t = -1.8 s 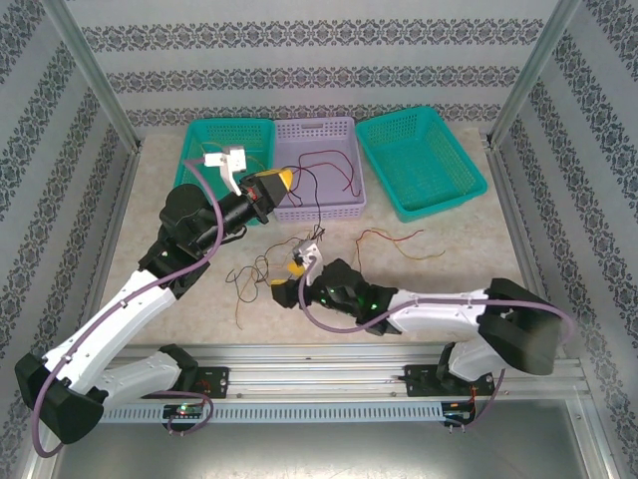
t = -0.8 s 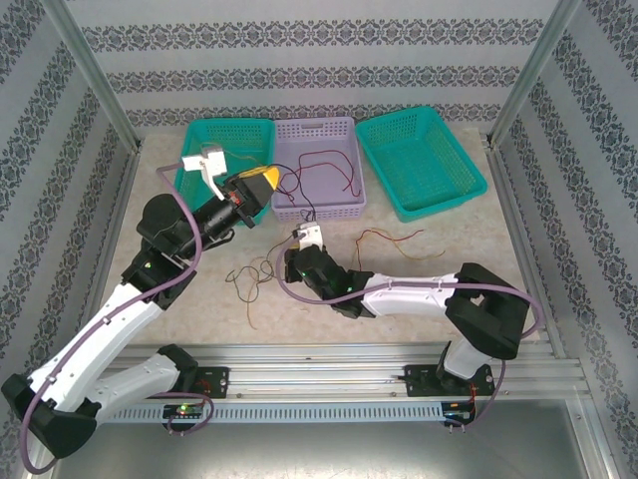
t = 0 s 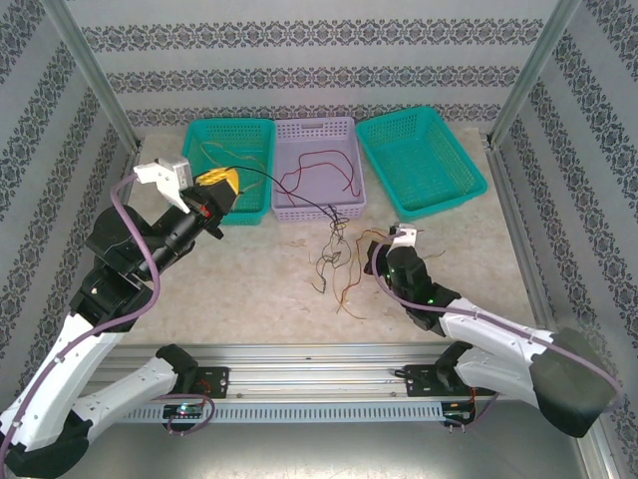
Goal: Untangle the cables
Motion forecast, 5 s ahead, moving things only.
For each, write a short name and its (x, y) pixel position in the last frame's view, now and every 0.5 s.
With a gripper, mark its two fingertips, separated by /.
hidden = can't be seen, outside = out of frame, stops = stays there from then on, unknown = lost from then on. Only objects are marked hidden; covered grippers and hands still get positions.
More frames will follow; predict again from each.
black cable: (303, 207) (304, 210) (271, 220) (251, 237) (257, 224) (268, 243) (272, 254) (275, 259) (276, 261) (276, 261) (287, 253)
black cable: (330, 252) (347, 239) (318, 237) (317, 264) (331, 242) (315, 264) (311, 263) (310, 264) (310, 264) (310, 264) (320, 260)
black cable: (336, 235) (346, 232) (320, 236) (290, 264) (307, 242) (293, 262) (289, 269) (288, 270) (289, 271) (289, 271) (312, 260)
yellow cable: (346, 269) (355, 246) (334, 232) (381, 262) (393, 250) (377, 250) (354, 266) (348, 273) (348, 273) (348, 273) (352, 276)
robot's left gripper: (234, 172)/(234, 172) (225, 183)/(225, 183) (184, 202)/(184, 202) (175, 205)/(175, 205) (166, 203)/(166, 203) (208, 215)/(208, 215) (231, 224)/(231, 224) (237, 231)/(237, 231) (243, 236)/(243, 236) stops
robot's right gripper: (374, 242)/(374, 242) (420, 238)/(420, 238) (452, 244)/(452, 244) (466, 244)/(466, 244) (488, 242)/(488, 242) (452, 227)/(452, 228) (389, 224)/(408, 228) (308, 261)/(325, 260) (282, 248)/(295, 248) (285, 255)/(296, 254) (298, 257)/(298, 257)

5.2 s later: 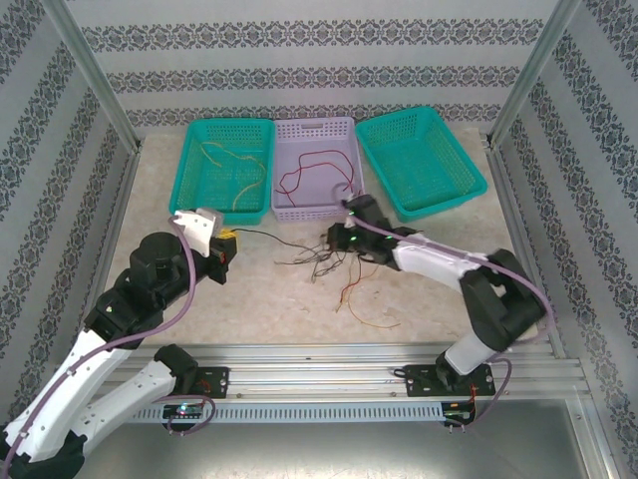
black cable: (291, 249) (306, 232) (300, 237) (288, 246) (280, 255) (284, 259) (285, 259) (284, 259) (285, 260) (293, 269) (296, 273)
black cable: (324, 258) (351, 239) (334, 243) (308, 253) (286, 262) (286, 262) (286, 262) (291, 263) stops
black cable: (321, 255) (357, 227) (339, 230) (309, 242) (284, 251) stops
yellow cable: (354, 277) (376, 277) (372, 279) (361, 281) (352, 282) (350, 282) (350, 276) (329, 207) (320, 212) (317, 216) (342, 247)
red cable: (372, 254) (373, 254) (371, 253) (368, 253) (366, 253) (365, 253) (355, 241) (346, 209) (334, 221) (327, 230) (326, 230)
robot's left gripper: (237, 234)/(237, 234) (223, 234)/(223, 234) (164, 212)/(164, 212) (229, 219)/(229, 219) (247, 229)/(247, 229) (249, 231)/(249, 231) (246, 234)/(246, 234) (248, 235)/(248, 235) (249, 235)/(255, 238) (266, 213)/(291, 225) (285, 204)/(304, 212)
robot's right gripper: (329, 237)/(329, 237) (393, 207)/(393, 207) (437, 220)/(437, 220) (334, 238)/(346, 237) (330, 237)/(349, 234) (343, 257)/(353, 254) (352, 249)/(352, 249) (355, 204)/(355, 204) (339, 220)/(339, 220) (335, 227)/(335, 227) (333, 228)/(333, 228)

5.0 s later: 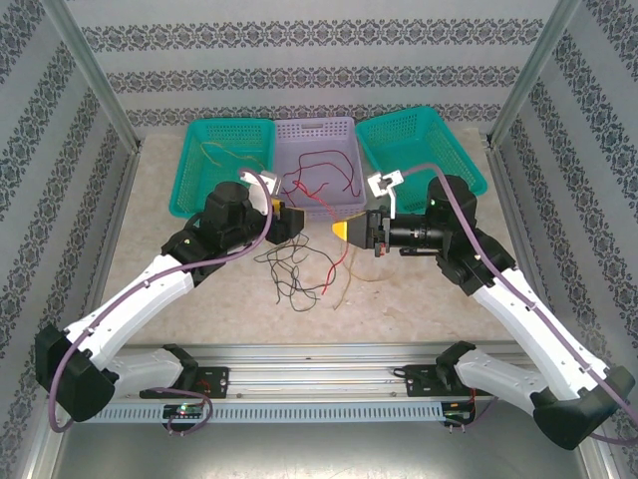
black cable: (296, 273) (298, 273) (298, 273) (298, 273) (298, 273) (298, 273) (296, 273) (291, 270) (266, 252) (246, 239) (243, 254)
black cable: (292, 266) (292, 264) (292, 264) (292, 264) (292, 264) (292, 264) (290, 264) (285, 262) (266, 242) (251, 227) (252, 234)
black cable: (287, 252) (287, 249) (287, 249) (287, 249) (287, 249) (287, 249) (285, 250) (280, 250) (261, 223) (246, 203) (252, 211)
yellow cable: (342, 247) (348, 260) (348, 263) (348, 264) (348, 264) (348, 264) (344, 263) (334, 260) (286, 203) (249, 159) (256, 166)
red cable: (326, 230) (337, 192) (308, 170) (308, 173) (311, 178) stops
robot's left gripper: (285, 205)/(304, 212) (283, 215)/(291, 218) (271, 237)/(283, 240) (266, 241)/(280, 244) (257, 244)/(275, 245) (253, 243)/(271, 242) (265, 234)/(268, 234) (263, 214)/(263, 214) (247, 176)/(247, 176) (235, 145)/(235, 145) (256, 164)/(256, 164)
robot's right gripper: (334, 228)/(334, 228) (343, 190)/(343, 190) (315, 159)/(315, 159) (311, 162)/(320, 164) (333, 177)/(352, 177) (349, 236)/(367, 237) (340, 243)/(358, 242) (340, 251)/(358, 249) (323, 256)/(340, 252) (300, 253)/(315, 242) (254, 249)/(268, 231)

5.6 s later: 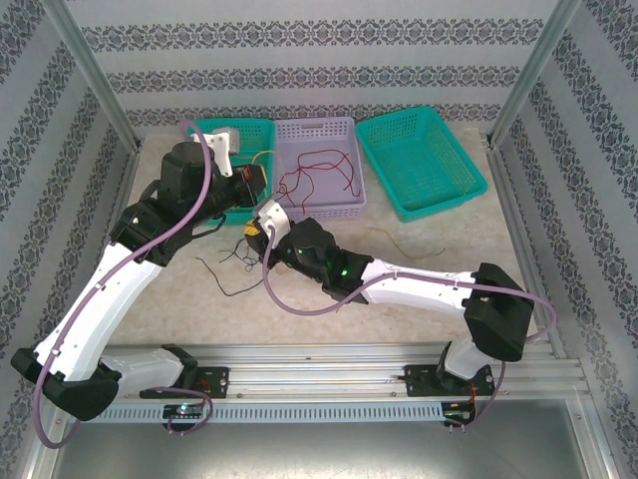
black cable: (239, 271) (245, 266) (245, 268) (244, 268) (244, 268) (247, 270) (252, 270) stops
black cable: (254, 242) (257, 226) (256, 233) (259, 242) (259, 242) (267, 249) (287, 254) (296, 253) stops
black cable: (259, 220) (248, 202) (255, 211) (262, 220) (260, 226) (282, 242) (329, 246) (376, 246) (413, 251) (427, 255) (439, 260)
yellow cable: (265, 175) (249, 160) (256, 164) (267, 169) (266, 171) (249, 170) (244, 166) (268, 170) (281, 162) (275, 161) (252, 153)
robot's left gripper: (263, 173)/(263, 173) (236, 149)/(236, 149) (254, 160)/(254, 160) (265, 165)/(265, 165) (262, 167)/(262, 167) (230, 137)/(230, 137) (196, 126)/(196, 126) (192, 118)/(192, 118) (179, 120)/(179, 120) (170, 124)/(170, 124) (143, 103)/(143, 103)
robot's right gripper: (246, 228)/(249, 225) (291, 242)/(291, 242) (265, 245)/(284, 225) (236, 230)/(259, 210) (257, 215)/(257, 215) (297, 238)/(297, 238) (362, 236)/(363, 236) (426, 233)/(427, 233) (460, 238)/(460, 238) (473, 242)/(473, 242) (489, 252)/(489, 252)

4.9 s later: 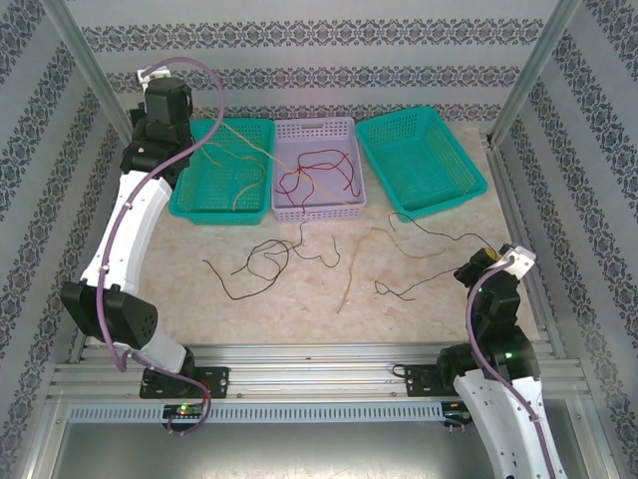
black cable: (439, 257) (439, 268) (439, 279) (451, 249) (464, 218) (428, 140) (414, 130) (409, 139) (406, 150) (404, 161) (402, 170)
yellow cable: (269, 160) (183, 125) (97, 90) (161, 112) (224, 135) (233, 142) (211, 147) (185, 153) (189, 165) (200, 178) (210, 189)
robot's left gripper: (148, 107)/(148, 107) (111, 89)/(111, 89) (79, 83)/(79, 83) (162, 72)/(162, 72) (169, 61)/(169, 61) (181, 78)/(181, 78) (152, 60)/(152, 60) (139, 44)/(139, 44) (157, 70)/(157, 70) (181, 109)/(182, 109) (207, 146)/(211, 145)
robot's right gripper: (487, 250)/(487, 250) (495, 257)/(495, 257) (495, 258)/(495, 259) (479, 238)/(479, 238) (470, 171)/(470, 171) (468, 64)/(468, 64) (469, 25)/(469, 25) (440, 82)/(440, 82) (420, 127)/(421, 127) (412, 138)/(428, 142) (396, 128)/(419, 131)

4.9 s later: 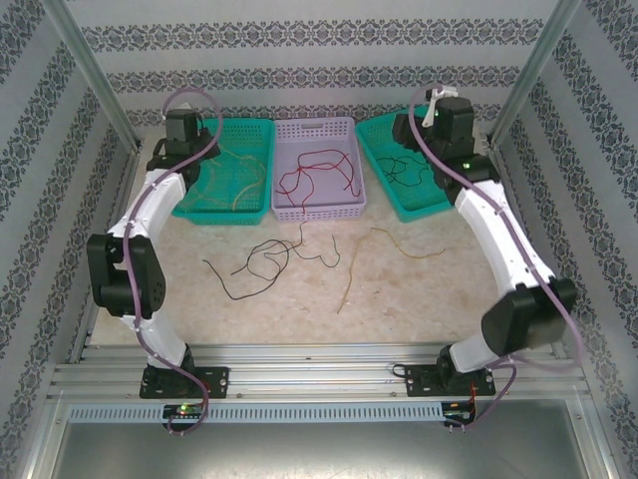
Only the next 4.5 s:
yellow cable: (379, 257) (379, 257) (379, 257) (379, 257) (379, 257) (381, 255) (383, 256) (310, 187) (250, 179) (242, 186)
robot's left gripper: (201, 140)/(205, 138) (229, 169)/(241, 165) (217, 152)/(250, 140) (222, 208)/(258, 200) (220, 240)/(256, 234) (219, 242)/(254, 236) (218, 247)/(253, 240) (199, 231)/(237, 223) (170, 242)/(211, 235) (169, 245)/(210, 238)
robot's right gripper: (403, 120)/(425, 123) (372, 189)/(395, 188) (372, 226)/(396, 226) (356, 244)/(379, 243) (343, 243)/(364, 241) (352, 246)/(367, 245) (365, 238)/(365, 238) (302, 163)/(302, 163) (231, 167)/(231, 167) (236, 171)/(236, 171)

